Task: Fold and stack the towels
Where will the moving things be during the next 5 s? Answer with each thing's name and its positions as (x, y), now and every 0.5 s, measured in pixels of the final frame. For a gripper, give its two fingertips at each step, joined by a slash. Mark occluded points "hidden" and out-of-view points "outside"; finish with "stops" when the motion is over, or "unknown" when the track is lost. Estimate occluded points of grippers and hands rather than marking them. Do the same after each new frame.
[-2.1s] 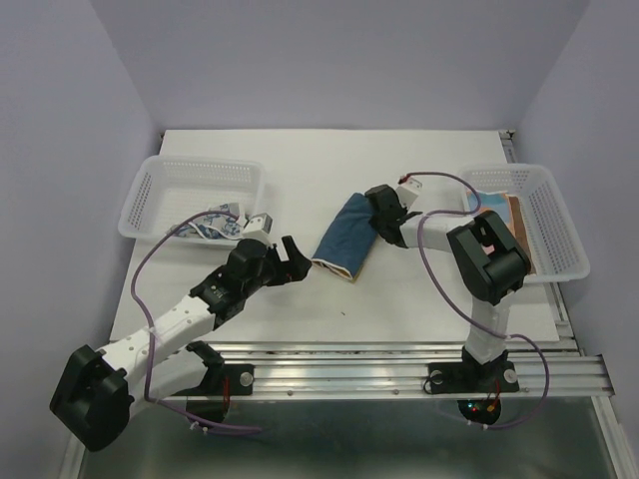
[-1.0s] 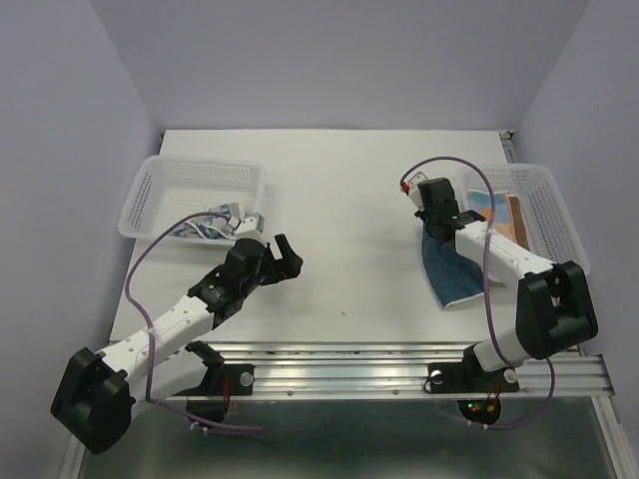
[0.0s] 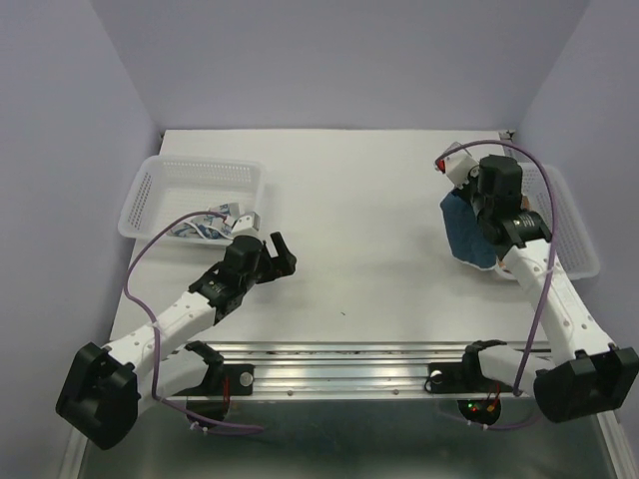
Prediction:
plain dark blue towel: (472, 230) (493, 236) (500, 238) (504, 232) (507, 227) (508, 223) stops
robot's left gripper: (265, 264)/(294, 258) (266, 265)/(294, 259) (262, 266)/(290, 259) (259, 267)/(287, 259) (258, 270)/(286, 262) (258, 271)/(286, 263) (258, 269)/(287, 261) (256, 259)/(284, 250) (255, 258)/(283, 249) (252, 258)/(281, 249) (250, 260)/(278, 250)
robot's right gripper: (490, 185)/(490, 185) (505, 190)/(505, 190) (523, 198)/(523, 198) (519, 187)/(519, 187) (516, 193)/(517, 192) (519, 193)/(523, 187) (512, 188)/(535, 161) (512, 115)/(553, 116) (500, 150)/(527, 171) (492, 185)/(517, 206) (489, 173)/(517, 189)

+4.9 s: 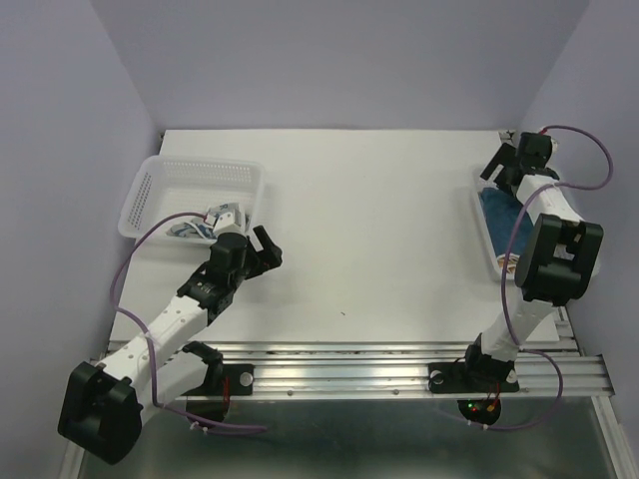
blue and white patterned towel: (211, 224) (211, 224) (211, 224) (211, 224) (211, 224) (215, 212) (227, 184) (328, 200) (383, 224) (368, 236) (361, 241)
robot's left gripper: (251, 259)/(279, 250) (249, 259)/(278, 249) (243, 245)/(272, 233) (186, 215)/(212, 189) (181, 227)/(202, 205) (197, 211)/(197, 211) (200, 141)/(200, 141) (343, 106)/(343, 106) (292, 179)/(321, 175) (312, 233)/(341, 232) (341, 273)/(369, 273)
robot's right gripper: (491, 177)/(519, 193) (489, 176)/(517, 190) (494, 147)/(522, 161) (447, 169)/(477, 182) (425, 204)/(453, 216) (426, 208)/(454, 220) (428, 205)/(455, 217) (438, 205)/(465, 219) (443, 222)/(473, 237) (422, 240)/(452, 251) (418, 227)/(443, 233)

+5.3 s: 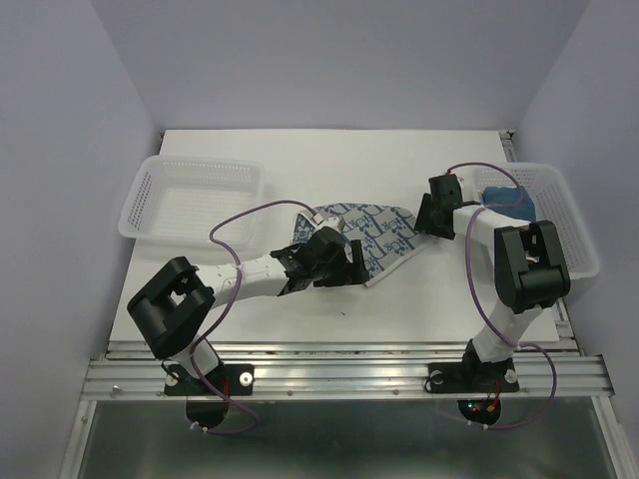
blue and white patterned towel: (361, 241) (361, 241) (356, 242) (352, 246) (351, 250) (352, 247) (354, 238) (355, 229) (378, 246) (372, 244) (354, 222)
robot's left gripper: (340, 279)/(369, 277) (337, 280)/(366, 278) (334, 279)/(363, 277) (330, 284)/(359, 282) (341, 297)/(362, 296) (346, 298)/(346, 298) (346, 276)/(346, 276) (316, 190)/(316, 190) (316, 199)/(316, 199) (319, 174)/(319, 174) (313, 142)/(313, 142)
robot's right gripper: (422, 229)/(440, 234) (420, 236)/(436, 241) (425, 247)/(425, 247) (424, 252)/(424, 252) (421, 271)/(421, 271) (420, 271)/(421, 271) (421, 256)/(421, 256) (437, 177)/(437, 177) (460, 173)/(461, 172) (431, 151)/(432, 151) (405, 155)/(405, 155)

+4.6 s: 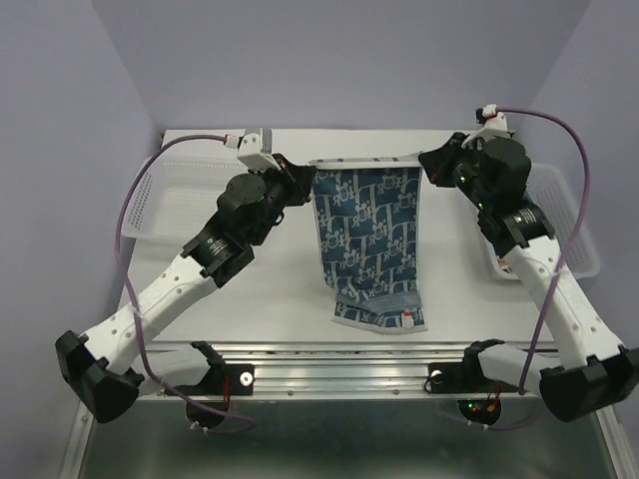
blue and white patterned towel: (369, 242) (350, 217) (350, 228) (351, 245) (352, 248) (354, 251) (355, 252) stops
robot's left gripper: (312, 166)/(312, 166) (311, 141)/(311, 141) (307, 168)/(307, 168) (304, 230)/(304, 230) (310, 263)/(310, 263) (312, 283)/(312, 283) (295, 286)/(318, 280) (295, 237)/(314, 231) (302, 220)/(311, 218) (310, 217)/(310, 217) (314, 224)/(314, 224)
robot's right gripper: (423, 153)/(423, 153) (401, 154)/(401, 154) (398, 167)/(399, 167) (398, 219)/(398, 219) (403, 245)/(403, 245) (402, 269)/(403, 270) (391, 271)/(417, 279) (384, 220)/(412, 226) (388, 210)/(406, 214) (387, 209)/(387, 209) (392, 212)/(392, 212)

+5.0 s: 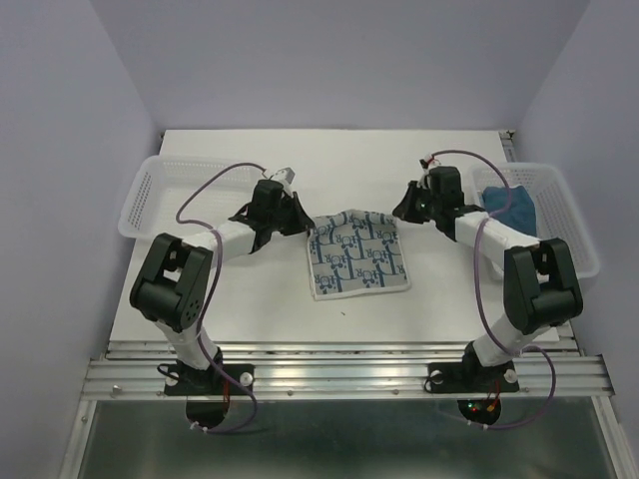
blue and white patterned towel: (357, 255) (357, 266) (356, 269) (356, 270) (356, 272) (356, 278) (356, 283) (356, 284) (353, 283) (374, 271) (409, 274)
robot's left gripper: (314, 224)/(314, 224) (318, 260)/(318, 260) (317, 267)/(317, 267) (317, 270)/(317, 270) (317, 265)/(317, 265) (313, 301)/(313, 301) (301, 312)/(322, 311) (289, 291)/(315, 288) (281, 289)/(308, 285) (279, 284)/(306, 281) (286, 258)/(316, 255)
robot's right gripper: (392, 213)/(392, 213) (404, 240)/(404, 240) (396, 254)/(409, 258) (387, 237)/(394, 241) (393, 226)/(393, 226) (405, 270)/(405, 270) (396, 281)/(415, 287) (385, 270)/(409, 270) (381, 272)/(387, 271) (409, 256)/(410, 255) (438, 246)/(439, 245)

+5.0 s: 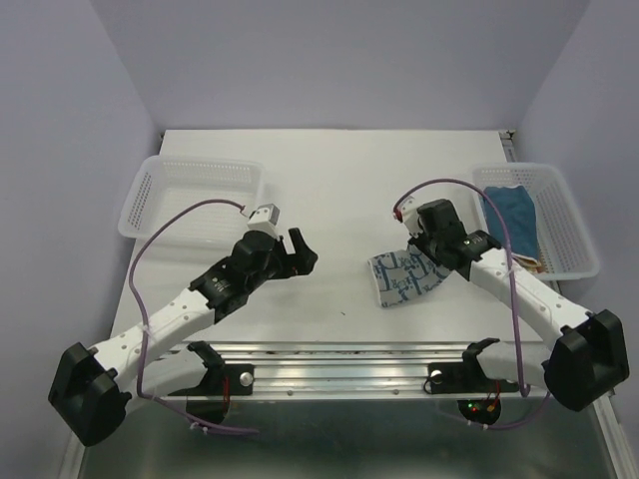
blue and white patterned towel: (409, 274) (447, 253) (470, 262) (486, 282) (492, 288) (505, 268) (508, 245) (507, 235) (508, 231) (508, 226) (508, 223)
robot's left gripper: (286, 258)/(316, 255) (291, 235)/(322, 232) (293, 223)/(325, 220) (299, 221)/(332, 217) (300, 224)/(332, 221) (291, 218)/(322, 215) (288, 220)/(318, 216) (288, 219)/(318, 214) (286, 219)/(316, 214) (284, 223)/(314, 217) (287, 225)/(316, 220)
robot's right gripper: (438, 246)/(439, 245) (463, 213)/(464, 212) (480, 220)/(480, 219) (502, 244)/(502, 242) (496, 249)/(497, 248) (536, 226)/(537, 224) (519, 205)/(520, 203) (508, 198)/(509, 197) (503, 199)/(503, 198) (500, 195)/(501, 194) (508, 193)/(520, 161)

